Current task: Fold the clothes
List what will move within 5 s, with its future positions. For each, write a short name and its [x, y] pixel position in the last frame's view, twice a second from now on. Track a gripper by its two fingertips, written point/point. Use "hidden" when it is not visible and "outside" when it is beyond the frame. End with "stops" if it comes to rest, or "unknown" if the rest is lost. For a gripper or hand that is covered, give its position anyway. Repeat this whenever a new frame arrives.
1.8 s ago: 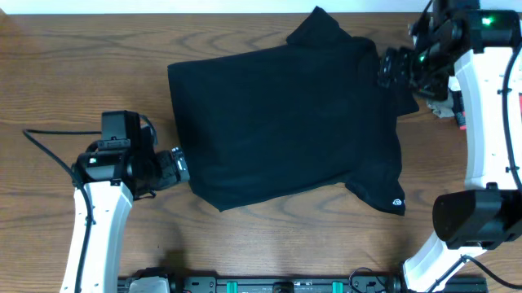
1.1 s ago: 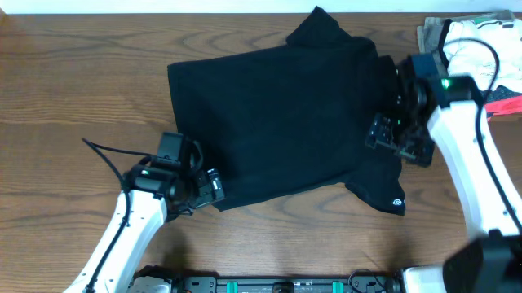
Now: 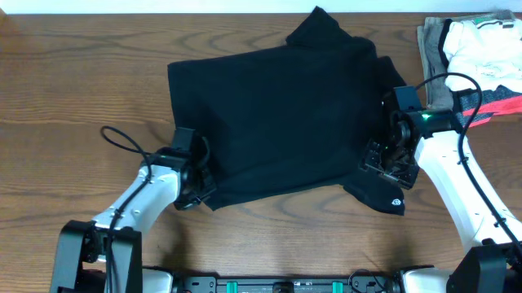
black t-shirt: [291, 119] [280, 120] [280, 120] [276, 119] [272, 117] [268, 116] [265, 111] [265, 107] stops
robot's left gripper: [203, 194]/[204, 194] [179, 180]/[179, 180] [178, 178]/[179, 177] [178, 177]/[179, 177] [178, 179]/[179, 179] [152, 176]/[153, 176] [150, 174]/[151, 173] [153, 163]/[154, 162] [153, 141]/[153, 141] [154, 140]/[155, 139] [156, 134]/[157, 134]
robot's right gripper: [365, 167]/[391, 180] [347, 187]/[368, 193] [313, 212]/[337, 211] [325, 213]/[348, 209] [342, 214]/[342, 214] [350, 186]/[350, 186] [351, 164]/[351, 164] [351, 132]/[351, 132] [353, 123]/[353, 123] [348, 121]/[348, 121] [346, 114]/[346, 114]

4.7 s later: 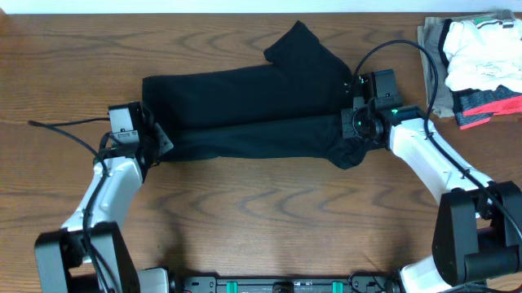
robot's left gripper: [156, 140]/[157, 139] [149, 136]/[162, 129] [137, 136]/[170, 120] [109, 59]/[150, 48] [130, 74]/[166, 67] [141, 82]/[170, 77] [146, 81]/[166, 78] [152, 79]/[153, 79] [155, 91]/[156, 91] [154, 90]/[155, 90] [164, 90]/[165, 90]
robot's right gripper: [347, 119]/[347, 119] [340, 115]/[347, 114] [338, 101]/[364, 99] [341, 55]/[369, 48] [338, 65]/[365, 59] [333, 67]/[359, 60] [329, 68]/[354, 61] [330, 68]/[353, 61] [332, 38]/[345, 34] [309, 14]/[327, 8] [298, 30]/[315, 24]

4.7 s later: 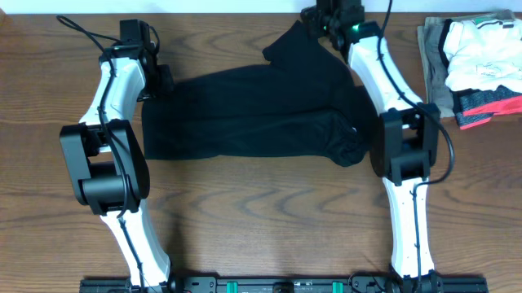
robot's left gripper: [159, 90]/[160, 90] [164, 92]/[165, 91] [164, 93]/[165, 92] [164, 92]/[165, 92] [164, 92]/[165, 91] [164, 93]/[165, 93] [164, 93]/[165, 93] [164, 92]/[165, 92] [160, 88]/[161, 88] [148, 72]/[148, 72] [144, 76]/[145, 76]
robot's right gripper: [301, 17]/[320, 10] [298, 30]/[314, 24] [299, 38]/[309, 35] [303, 38]/[303, 38] [302, 17]/[314, 14] [300, 23]/[314, 18] [298, 31]/[308, 28] [293, 35]/[293, 35] [311, 30]/[311, 30] [341, 24]/[341, 24] [360, 60]/[360, 60]

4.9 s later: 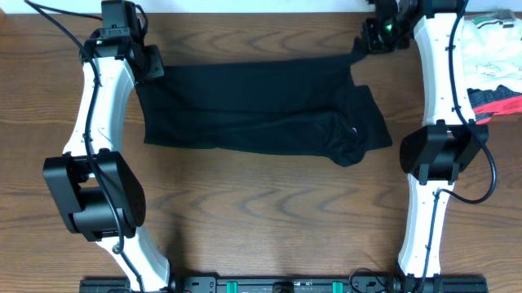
black t-shirt: [266, 107] [272, 118] [278, 124] [285, 126] [285, 126] [285, 126] [285, 126] [286, 126] [286, 126] [289, 125] [302, 124]
robot's left gripper: [144, 70]/[145, 70] [144, 86]/[145, 86] [151, 107]/[152, 107] [140, 118]/[160, 115] [129, 114]/[149, 109] [129, 119]/[146, 111] [140, 124]/[156, 118] [145, 130]/[161, 125] [157, 131]/[158, 131] [172, 107]/[173, 107] [233, 94]/[234, 94]
robot's right gripper: [360, 51]/[360, 51] [362, 76]/[362, 76] [360, 109]/[360, 109] [359, 120]/[367, 120] [364, 100]/[370, 100] [344, 117]/[344, 117] [345, 122]/[345, 122] stops

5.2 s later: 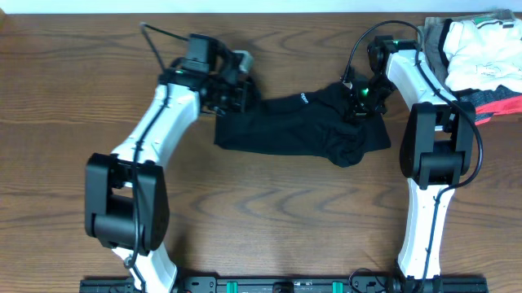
black t-shirt: [308, 124] [313, 124] [313, 125] [312, 126] [312, 126] [315, 125] [319, 123] [313, 123] [296, 122] [280, 124] [273, 124]
robot's left gripper: [259, 101]/[259, 101] [290, 104]/[290, 104] [281, 102]/[311, 114] [266, 108]/[298, 119] [236, 105]/[270, 114] [221, 109]/[246, 115] [224, 123]/[243, 128] [224, 123]/[243, 128] [226, 122]/[241, 126] [216, 120]/[249, 125] [187, 109]/[222, 107]
robot's right gripper: [345, 122]/[345, 122] [345, 122]/[345, 122] [345, 122]/[345, 122] [346, 115]/[365, 116] [362, 115]/[383, 116] [365, 123]/[384, 123] [379, 125]/[379, 125] [365, 101]/[365, 101] [299, 96]/[299, 96] [261, 95]/[261, 95] [253, 92]/[253, 92]

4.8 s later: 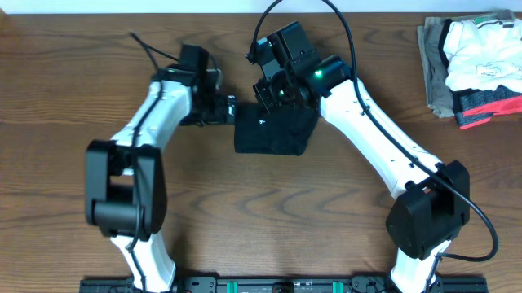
black t-shirt: [276, 125] [268, 124] [267, 125] [266, 126] [266, 125] [263, 125] [267, 125] [267, 125] [264, 120] [264, 127] [265, 128]
robot's left gripper: [201, 117]/[235, 117] [159, 109]/[194, 99] [143, 111]/[177, 98] [143, 110]/[177, 97] [143, 110]/[177, 97] [143, 109]/[177, 97] [142, 109]/[176, 97] [155, 104]/[191, 99] stops
robot's right gripper: [259, 93]/[259, 93] [237, 104]/[237, 104] [198, 125]/[218, 106] [252, 99]/[267, 92] [269, 112]/[269, 112] [231, 127]/[231, 127] [238, 114]/[248, 114] [284, 94]/[284, 94] [272, 99]/[272, 99] [273, 107]/[290, 102] [289, 114]/[289, 114]

